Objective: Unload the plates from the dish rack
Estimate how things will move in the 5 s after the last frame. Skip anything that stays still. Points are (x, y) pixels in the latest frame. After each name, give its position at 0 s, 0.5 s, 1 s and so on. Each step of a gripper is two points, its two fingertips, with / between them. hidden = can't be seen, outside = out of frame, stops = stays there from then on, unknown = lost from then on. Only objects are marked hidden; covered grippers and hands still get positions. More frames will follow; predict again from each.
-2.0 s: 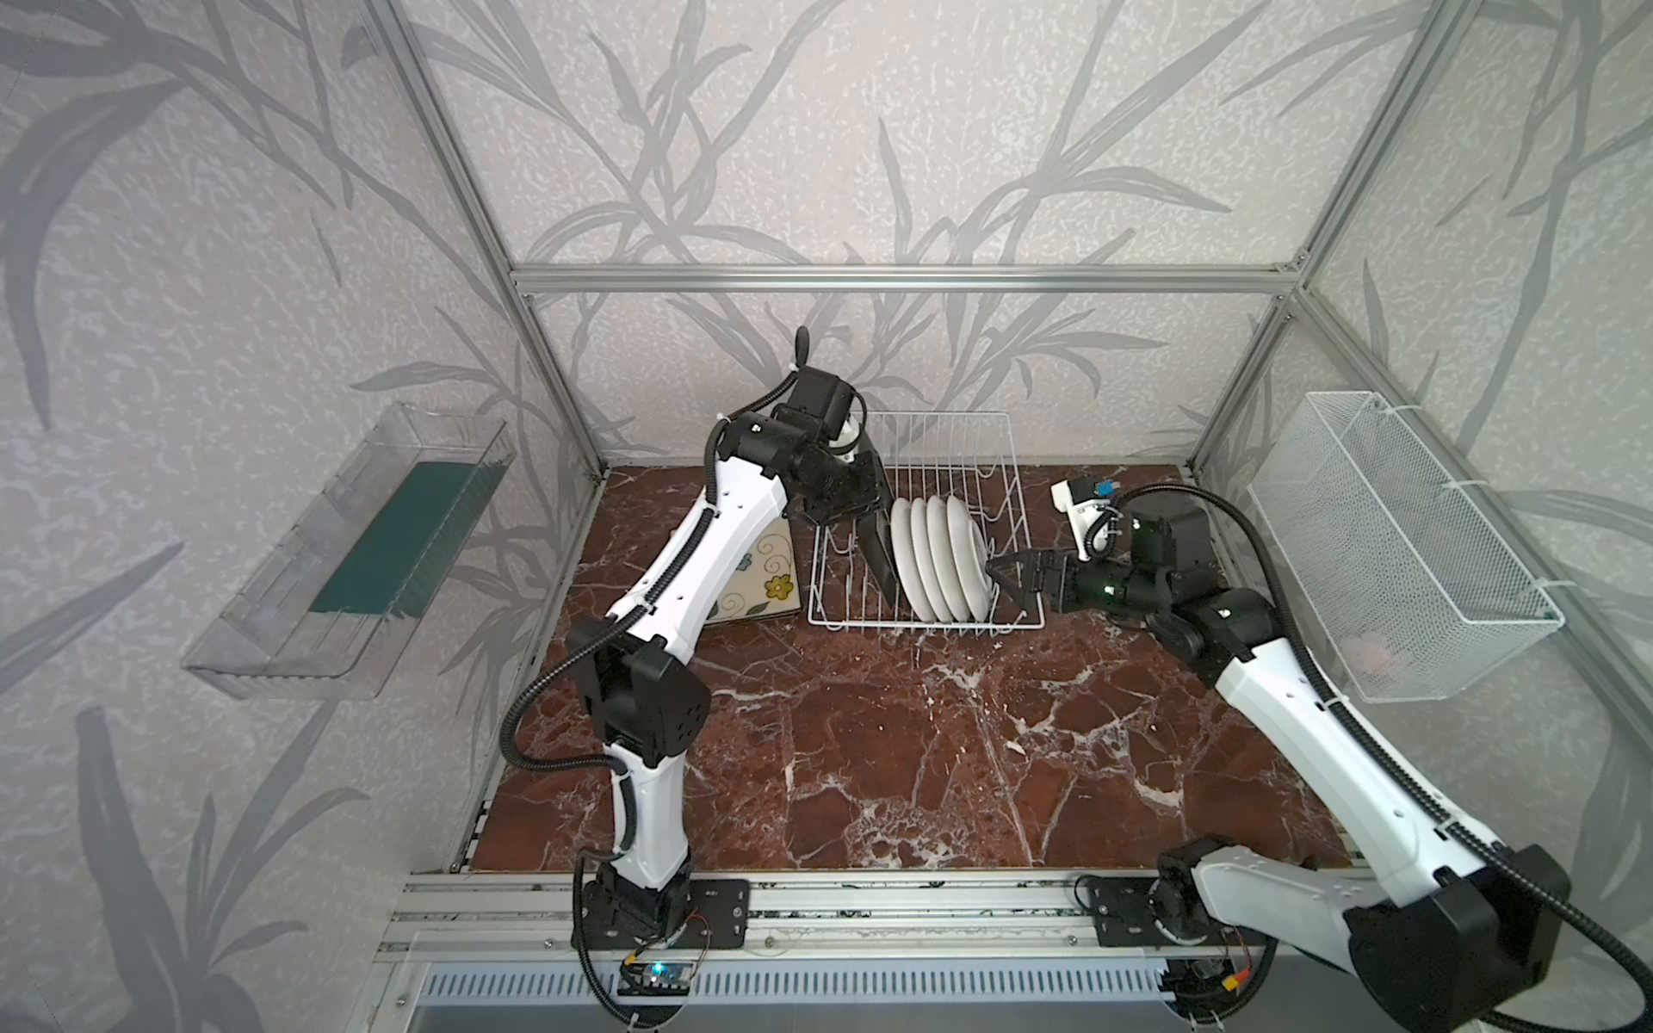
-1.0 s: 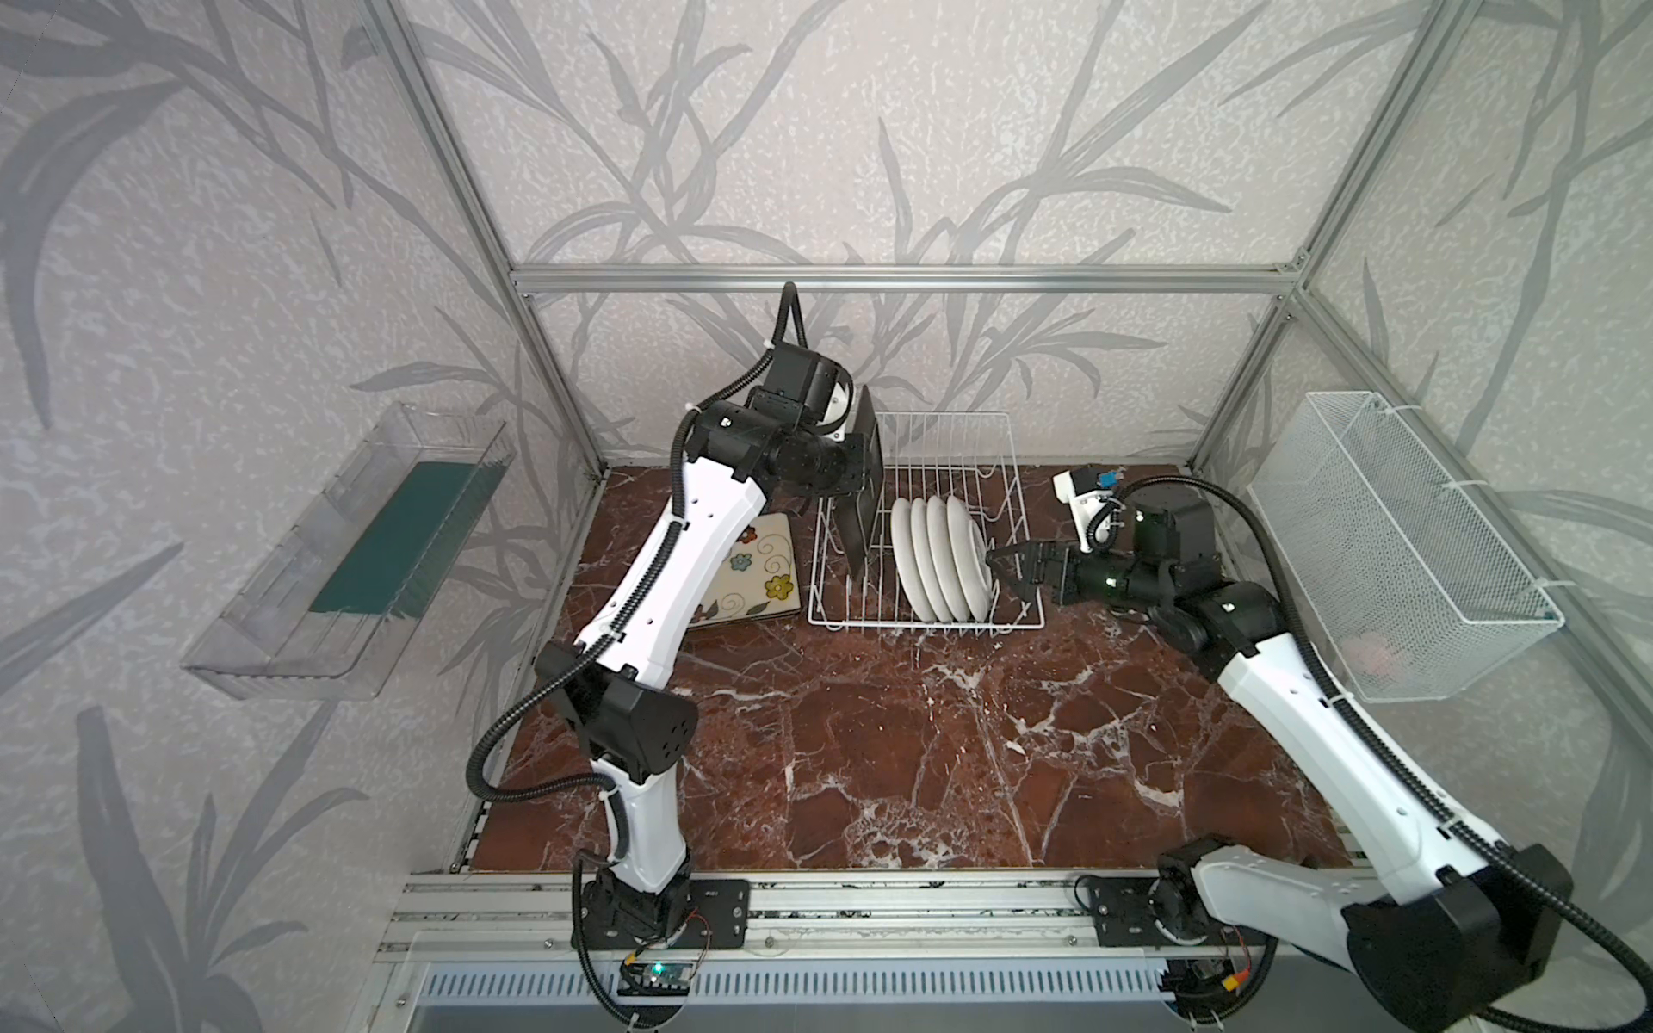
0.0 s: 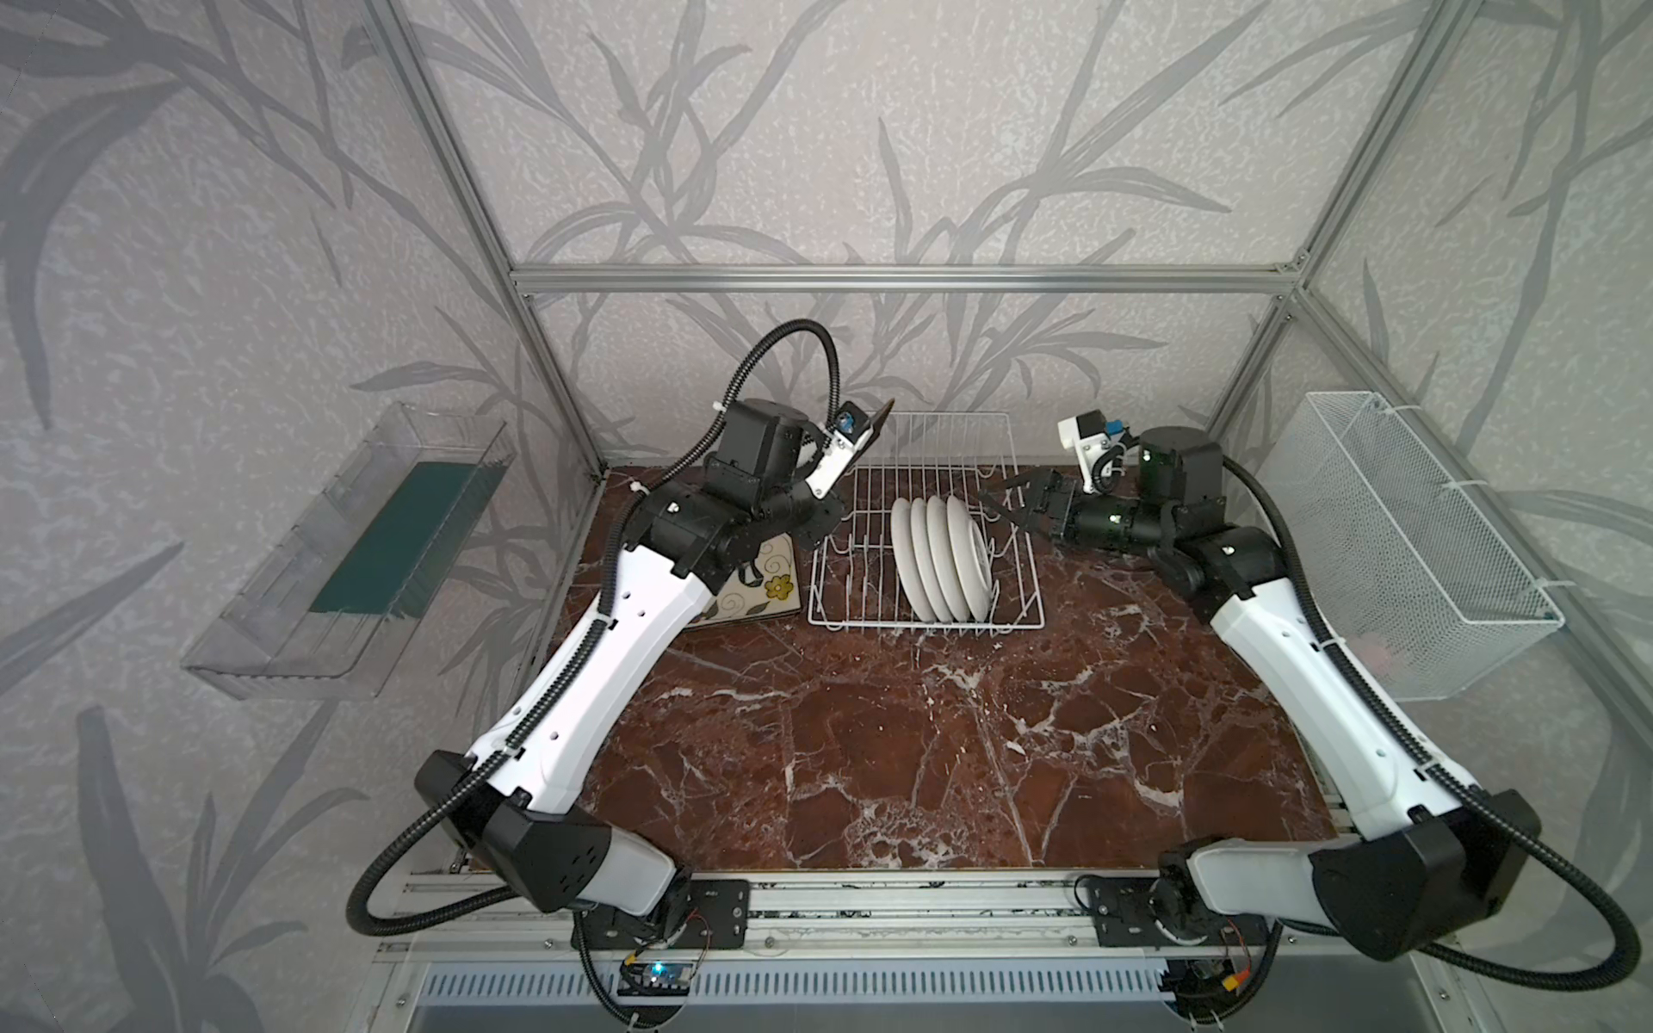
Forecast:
black square plate: (842, 465) (881, 476) (905, 500) (917, 508) (925, 512) (925, 514) (931, 510) (948, 492) stops
robot's left gripper: (836, 476)/(840, 480) (867, 503)/(870, 509) (890, 542)/(891, 548) (912, 540)/(913, 546) (912, 552)/(912, 558) (909, 552)/(909, 557) (906, 513)/(914, 570) (853, 465)/(890, 537) (775, 402)/(845, 449) (825, 483)/(872, 487) (869, 498)/(894, 487)
robot's right gripper: (982, 492)/(1014, 513) (976, 469)/(1005, 499) (974, 472)/(997, 506) (970, 483)/(986, 510) (966, 499)/(975, 517) (969, 512)/(972, 519) (969, 509)/(971, 516) (991, 490)/(992, 496) stops

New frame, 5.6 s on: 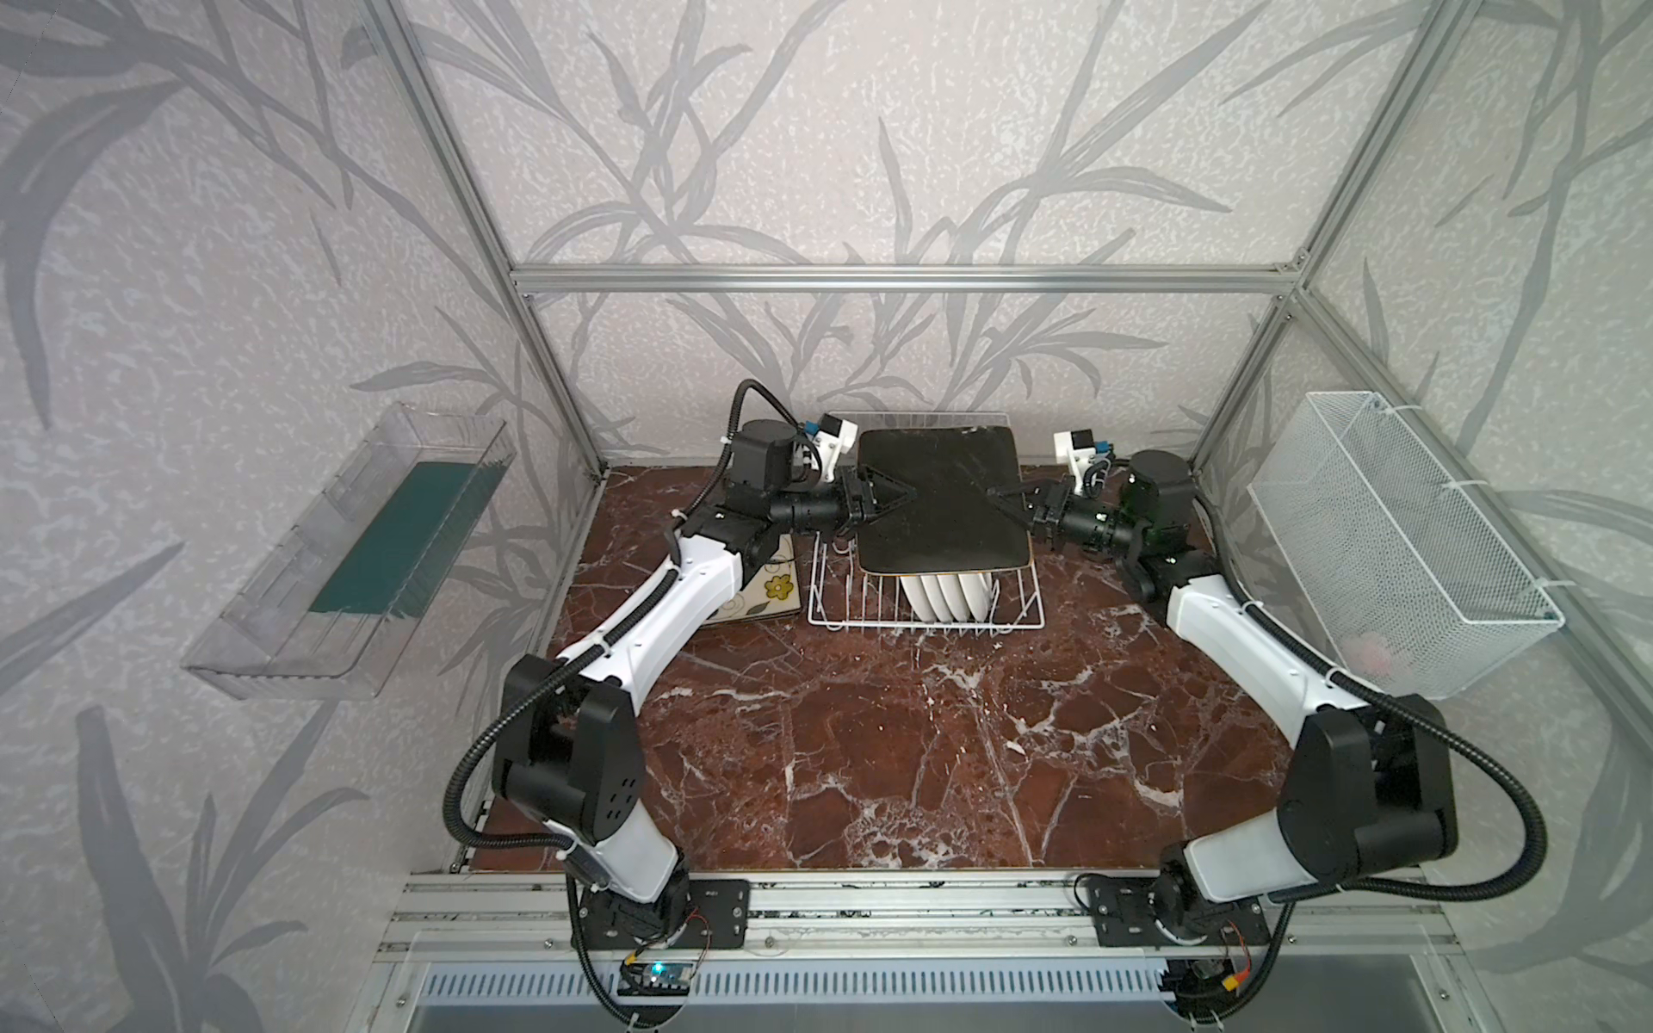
black square plate: (943, 498) (946, 497) (948, 493) (950, 496) (950, 496) (928, 487) (894, 477) (818, 468) (754, 498) (720, 523) (719, 539)
robot's left gripper: (901, 505)/(914, 496) (908, 511)/(914, 507) (912, 504)/(915, 500) (915, 503)/(917, 500) (912, 502)/(915, 499) (900, 494)/(902, 490) (860, 481)/(863, 477) (787, 463)/(791, 460) (719, 490)/(724, 487) (691, 513)/(697, 510) (691, 527)/(696, 524)
robot's right gripper: (988, 491)/(989, 495) (989, 490)/(991, 495) (991, 489)/(993, 495) (990, 485)/(994, 498) (988, 480)/(993, 502) (987, 477)/(997, 507) (999, 491)/(1016, 509) (1000, 523)/(1030, 513) (960, 557)/(994, 530) (955, 564)/(990, 536) (952, 569)/(988, 542)

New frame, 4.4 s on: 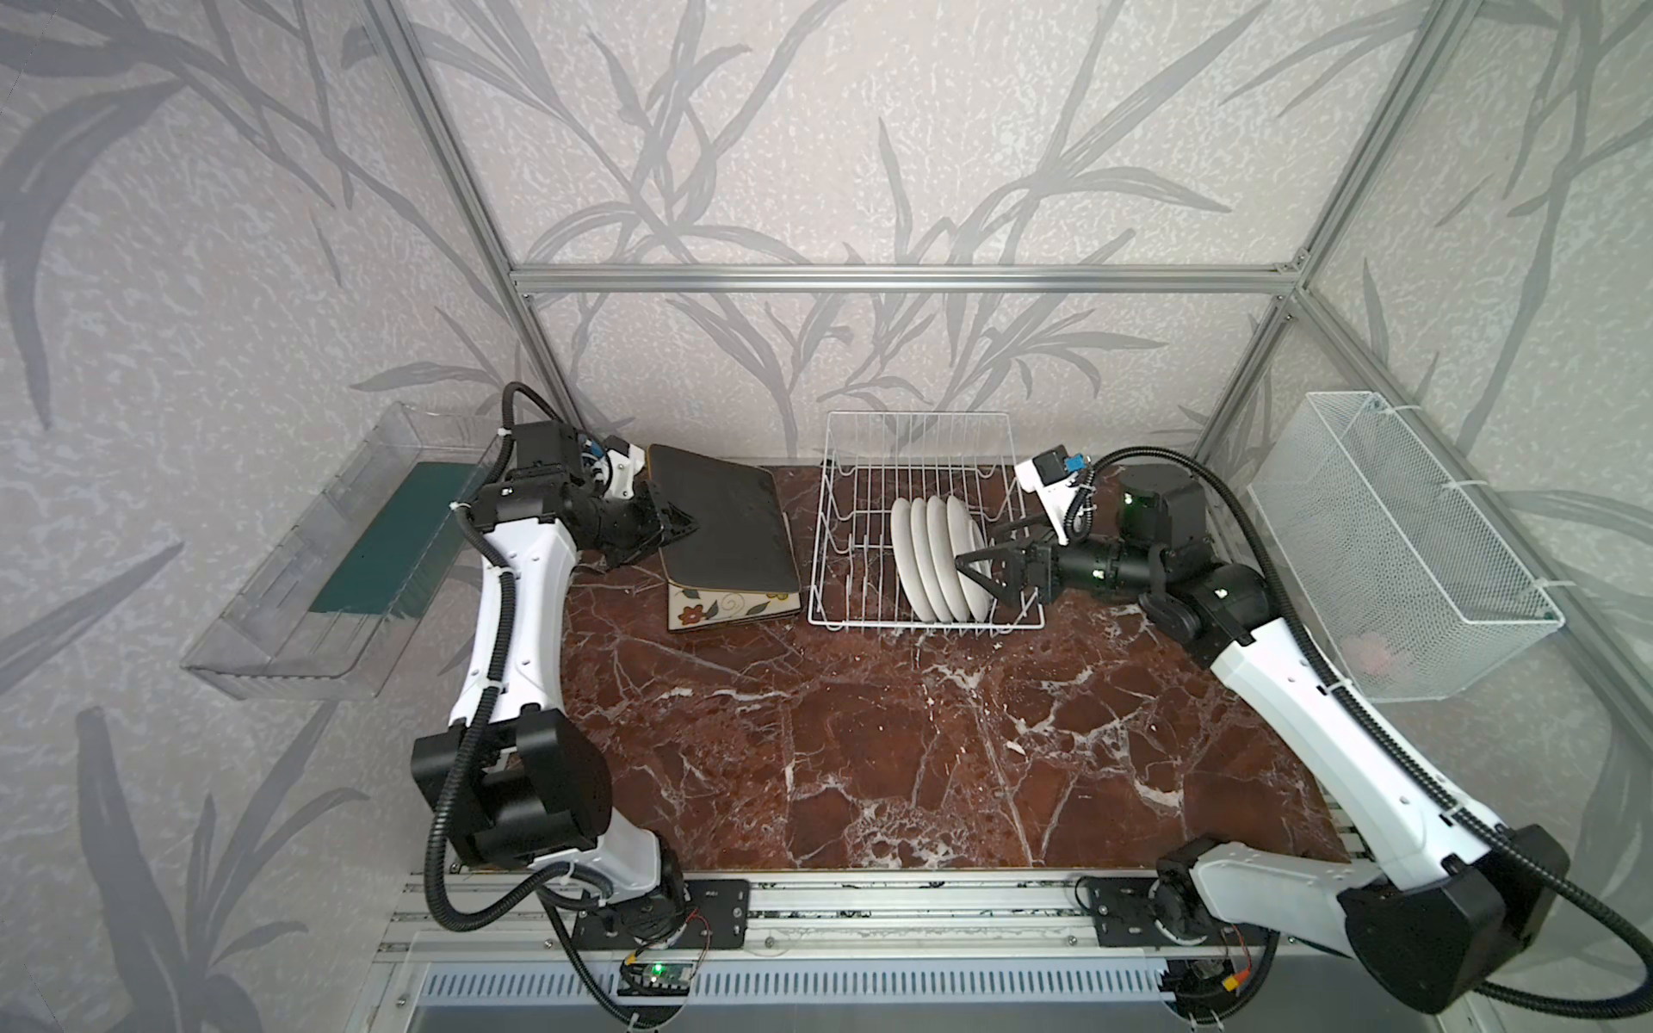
black square plate: (721, 519) (719, 537) (721, 546) stops
robot's right gripper: (957, 562)/(992, 535) (952, 569)/(988, 541) (950, 569)/(986, 542) (943, 572)/(980, 547) (933, 567)/(969, 541) (927, 571)/(964, 545) (922, 572)/(958, 545) stops

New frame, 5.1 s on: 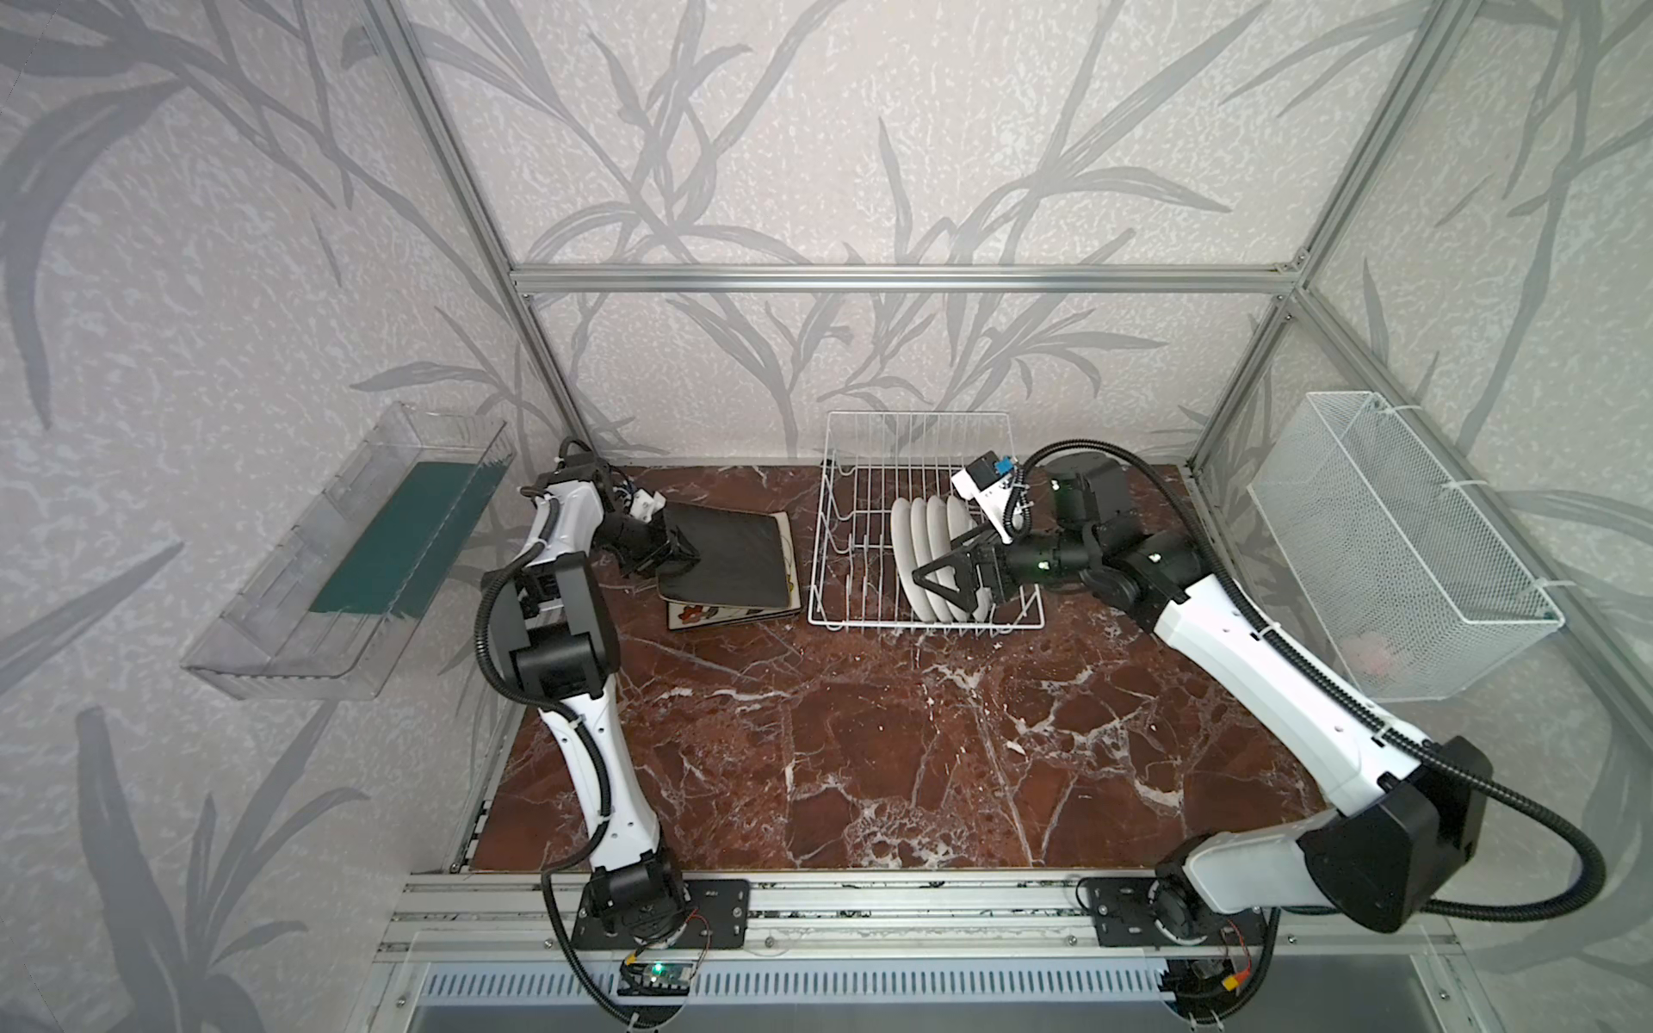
robot's left gripper: (688, 540)/(700, 532) (690, 543)/(703, 534) (686, 546)/(705, 534) (674, 550)/(702, 534) (670, 541)/(699, 524) (661, 522)/(694, 505) (717, 477)/(757, 465) (773, 482)/(813, 475) (825, 528)/(858, 525) (876, 543)/(899, 540) (895, 541)/(910, 539)
robot's right gripper: (914, 577)/(950, 548) (913, 579)/(949, 549) (913, 583)/(948, 553) (913, 585)/(949, 554) (915, 590)/(951, 559) (917, 588)/(955, 557) (932, 584)/(976, 552) (955, 579)/(1006, 547) (971, 583)/(1027, 548) (976, 583)/(1032, 552) (982, 587)/(1039, 557)

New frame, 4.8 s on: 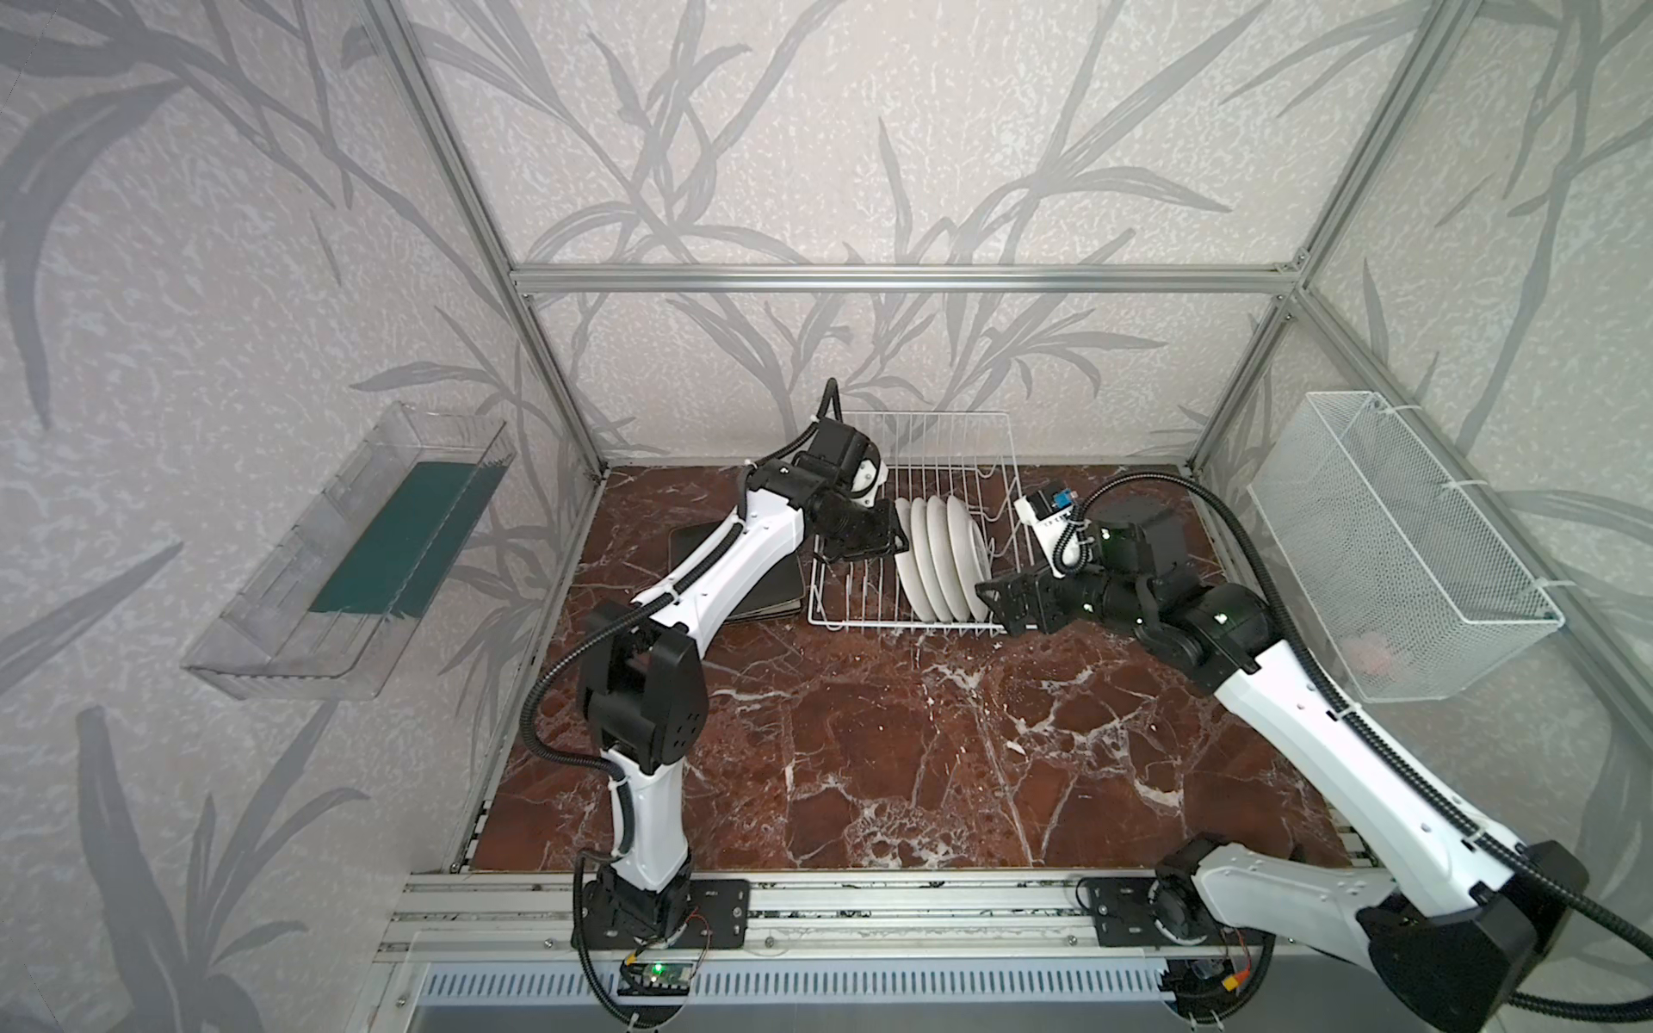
robot's left gripper: (894, 539)/(912, 537) (899, 544)/(910, 543) (920, 541)/(923, 541) (928, 538)/(930, 537) (928, 540)/(930, 539) (928, 539)/(930, 538) (932, 541)/(934, 540) (935, 544)/(936, 544) stops

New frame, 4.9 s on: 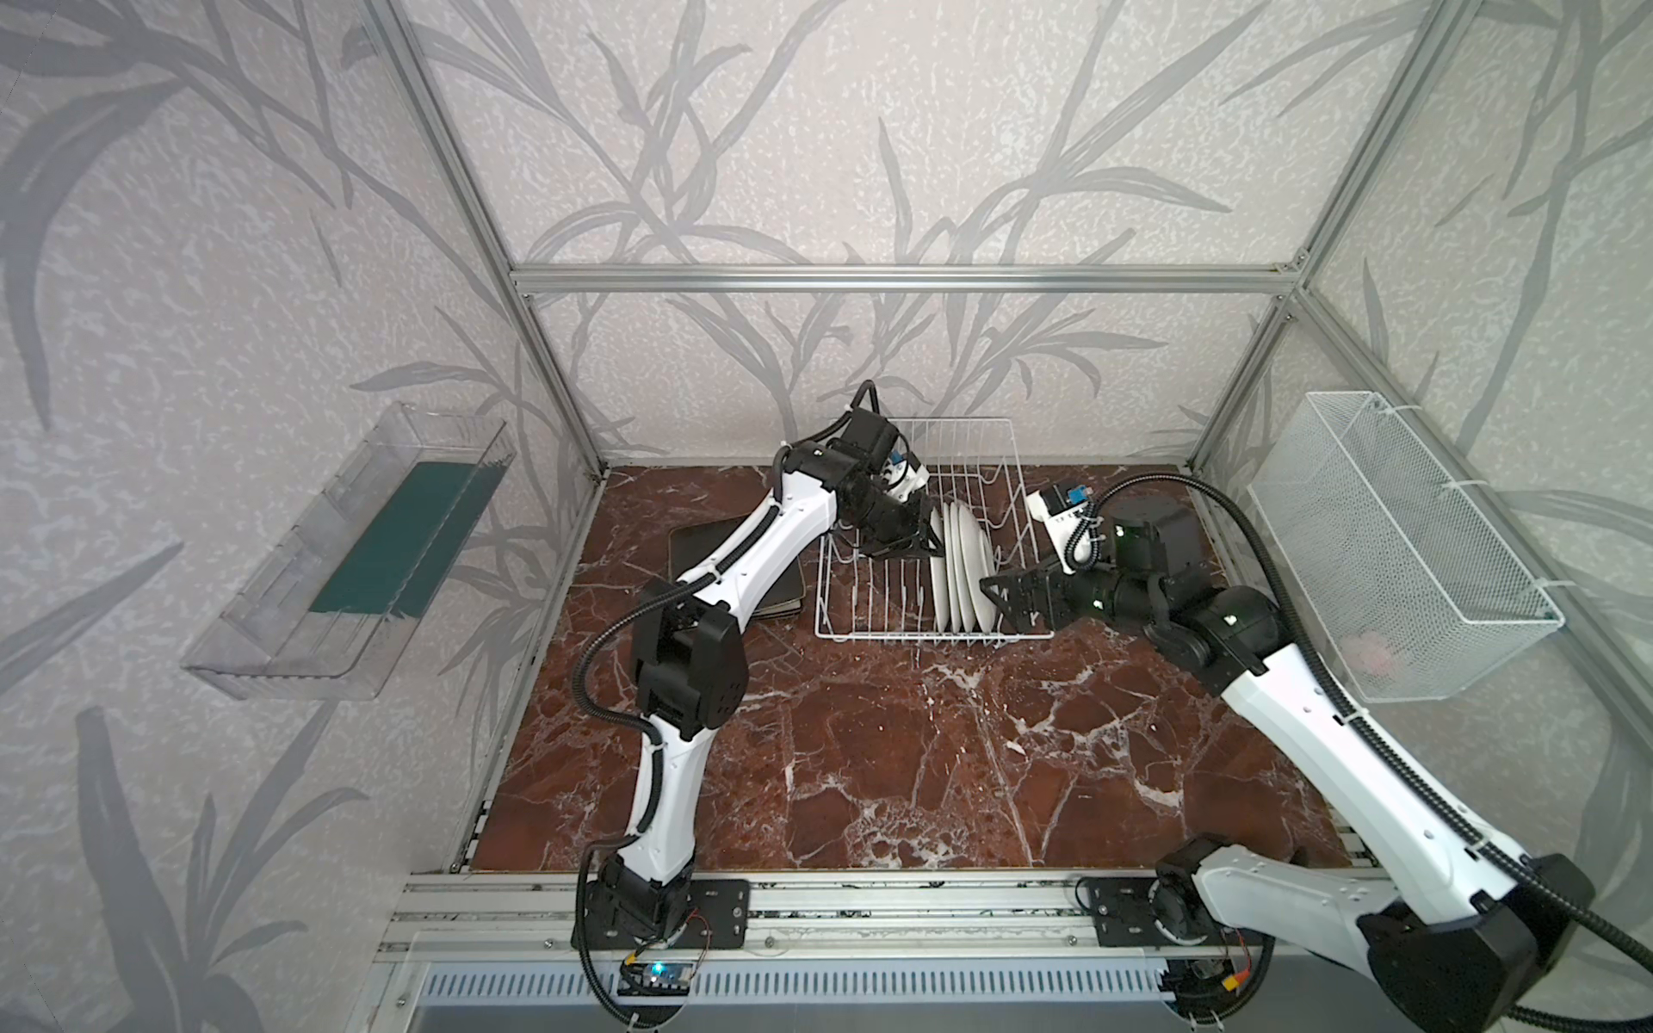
white round plate with red pattern: (938, 563) (938, 554) (933, 543) (925, 530) (917, 516) (893, 490) (845, 444) (847, 441) (863, 450) (880, 467) (897, 511)
robot's left gripper: (946, 545)/(948, 545) (947, 537)/(948, 536) (943, 523)/(944, 522) (934, 502)/(935, 502) (918, 492)/(919, 491) (901, 476)/(902, 476) (863, 449)/(865, 449) (839, 482)/(840, 483) (846, 501)/(847, 502) (859, 532)/(859, 534) (865, 550)/(865, 552)
robot's right gripper: (983, 584)/(1038, 557) (983, 583)/(1038, 557) (982, 581)/(1037, 555) (981, 582)/(1036, 557) (980, 581)/(1035, 556) (980, 580)/(1034, 557) (979, 566)/(1033, 552) (979, 544)/(1027, 549) (997, 496)/(1039, 516) (992, 471)/(1028, 496) (972, 482)/(1004, 507)

